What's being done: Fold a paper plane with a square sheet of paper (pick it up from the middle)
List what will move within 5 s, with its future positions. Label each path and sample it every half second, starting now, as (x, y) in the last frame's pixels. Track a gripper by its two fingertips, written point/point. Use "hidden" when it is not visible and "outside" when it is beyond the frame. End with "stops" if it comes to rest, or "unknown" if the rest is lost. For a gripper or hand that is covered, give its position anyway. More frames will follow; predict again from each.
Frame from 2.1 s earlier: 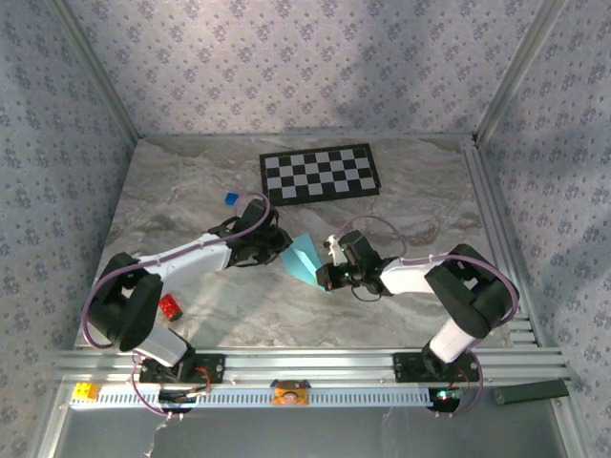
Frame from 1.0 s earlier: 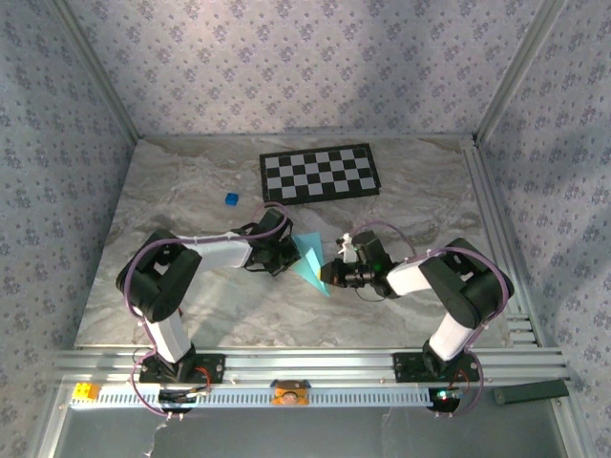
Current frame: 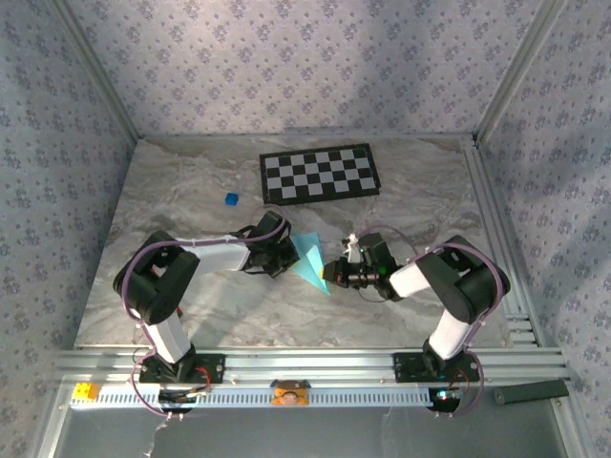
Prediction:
robot's left gripper: (295, 262)/(295, 261) (293, 261)/(295, 260) (309, 246)/(310, 245) (312, 249)/(313, 248) (310, 251)/(312, 250) (312, 248)/(313, 247) (313, 251)/(314, 250) stops

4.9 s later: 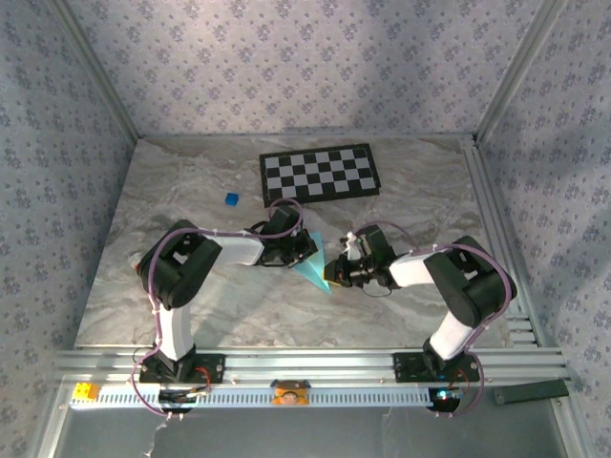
robot's left gripper: (314, 253)/(315, 252) (315, 252)/(316, 252) (315, 252)/(316, 252) (315, 252)/(316, 252) (316, 253)/(316, 252) (316, 253)/(316, 252) (316, 253)/(317, 253) (316, 253)/(317, 253) (320, 248)/(322, 247) (323, 266)/(324, 266) (324, 266)/(325, 266)
robot's right gripper: (322, 278)/(324, 279) (326, 284)/(327, 284) (329, 288)/(330, 288) (330, 290)/(332, 291) (332, 291)/(333, 291) (334, 282)/(335, 283) (319, 279)/(319, 279) (321, 284)/(322, 284) (322, 285)/(322, 285) (322, 284)/(322, 284) (329, 278)/(329, 278)

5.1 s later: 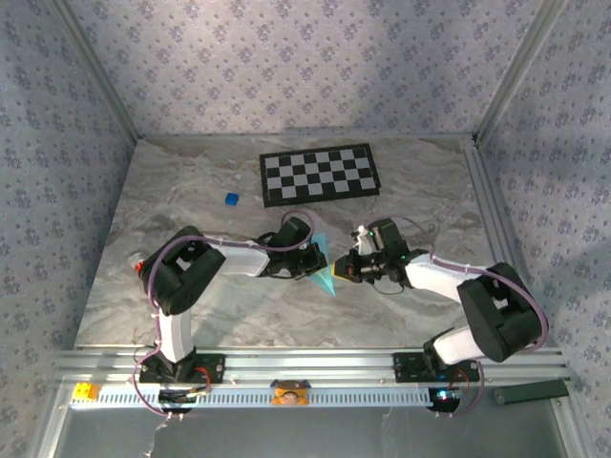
robot's left gripper: (324, 266)/(325, 266) (324, 266)/(325, 266) (324, 266)/(325, 266) (324, 266)/(325, 266) (324, 266)/(325, 266) (324, 266)/(325, 266) (318, 262)/(320, 261) (316, 261)/(317, 261) (310, 255)/(311, 254) (301, 245)/(302, 244) (291, 236)/(292, 235)
robot's right gripper: (332, 273)/(332, 273) (327, 278)/(327, 278) (330, 289)/(330, 289) (336, 298)/(337, 298) (328, 282)/(328, 282) stops

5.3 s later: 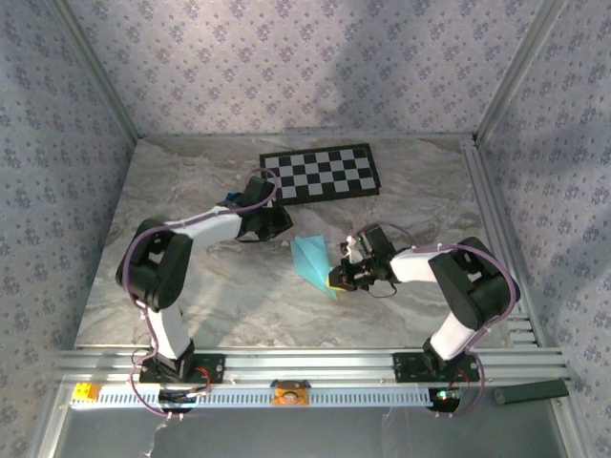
robot's left gripper: (288, 228)/(290, 226) (312, 252)/(314, 251) (303, 248)/(305, 247) (293, 239)/(295, 238) (304, 230)/(307, 228) (312, 254)/(314, 254) stops
robot's right gripper: (328, 286)/(328, 286) (329, 287)/(329, 287) (330, 287)/(330, 287) (330, 287)/(330, 287) (330, 288)/(330, 288) (332, 289)/(332, 289) (316, 268)/(316, 268) (322, 277)/(322, 277) (333, 287)/(333, 287) (341, 297)/(341, 297) (344, 292)/(344, 292)

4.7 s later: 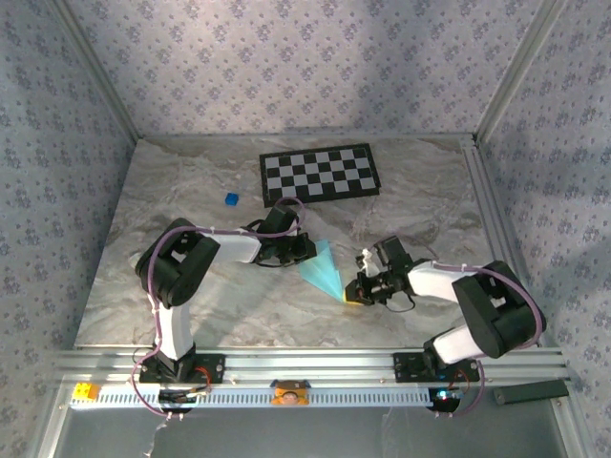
robot's left gripper: (313, 255)/(315, 255) (313, 255)/(314, 254) (312, 254)/(315, 253) (321, 253)/(321, 253) (322, 264)/(322, 264) (314, 259)/(315, 259) (321, 261)/(321, 261) (318, 267)/(318, 266) (298, 246)/(299, 245) (296, 236)/(297, 235) (317, 261)/(318, 261)
robot's right gripper: (344, 299)/(344, 300) (336, 281)/(336, 281) (332, 289)/(332, 289) stops

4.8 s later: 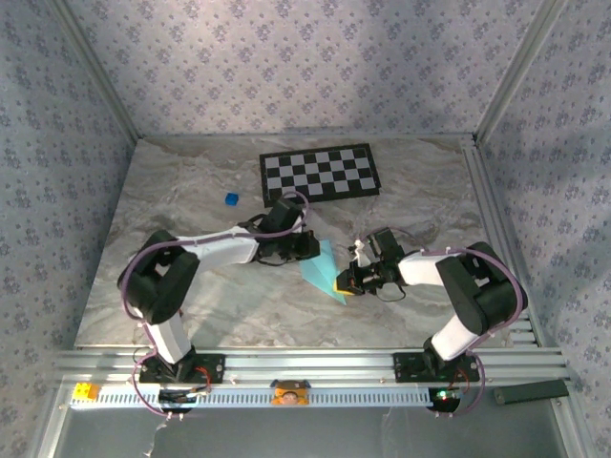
light blue folded paper: (321, 269) (321, 269) (322, 270) (323, 270) (323, 270) (323, 270) (323, 270) (323, 269) (324, 267) (333, 252) (342, 240)
robot's left gripper: (316, 252)/(318, 252) (317, 260)/(318, 260) (320, 254)/(321, 254) (317, 260)/(318, 259) (316, 260)/(317, 259) (316, 260)/(317, 260) (316, 260)/(317, 260) (316, 260)/(317, 260) (316, 255)/(321, 254) (306, 238)/(312, 236) (288, 236)/(297, 234)
robot's right gripper: (335, 289)/(335, 289) (337, 287)/(339, 288) (348, 288)/(355, 293) (342, 299)/(351, 305) (344, 304)/(350, 308) (342, 302)/(348, 307) (338, 294)/(344, 298) (336, 288)/(340, 291) (339, 287)/(339, 287) (347, 278)/(347, 278) (354, 266)/(354, 266)

